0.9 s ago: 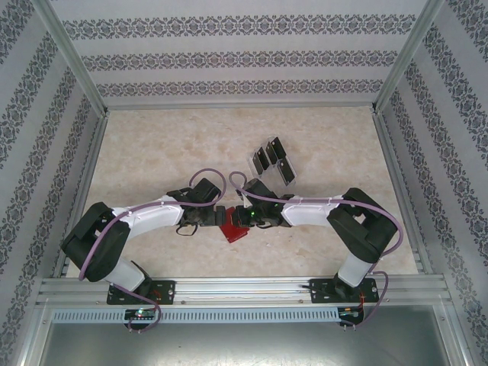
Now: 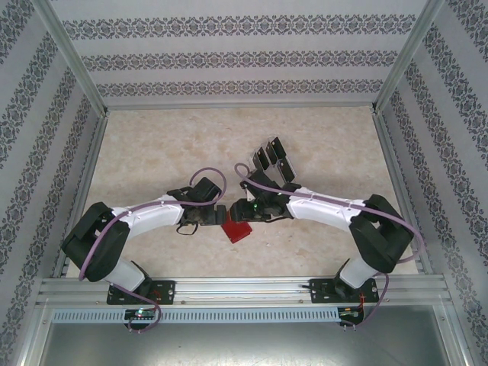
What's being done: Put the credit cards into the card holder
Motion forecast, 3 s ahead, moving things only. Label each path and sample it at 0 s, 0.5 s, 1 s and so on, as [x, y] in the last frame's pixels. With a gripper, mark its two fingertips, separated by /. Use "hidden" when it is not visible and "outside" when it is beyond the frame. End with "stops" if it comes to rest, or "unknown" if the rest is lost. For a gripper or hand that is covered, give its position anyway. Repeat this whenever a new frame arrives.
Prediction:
robot's left gripper: [194, 219]/[220, 218] [187, 186]/[215, 183] [142, 158]/[173, 154] [131, 178]/[159, 174] [143, 174]/[170, 173] stops
robot's right gripper: [234, 216]/[245, 216] [267, 180]/[291, 185] [350, 147]/[377, 164] [346, 172]/[373, 183] [332, 170]/[358, 177] [321, 164]/[348, 168] [323, 164]/[349, 168]

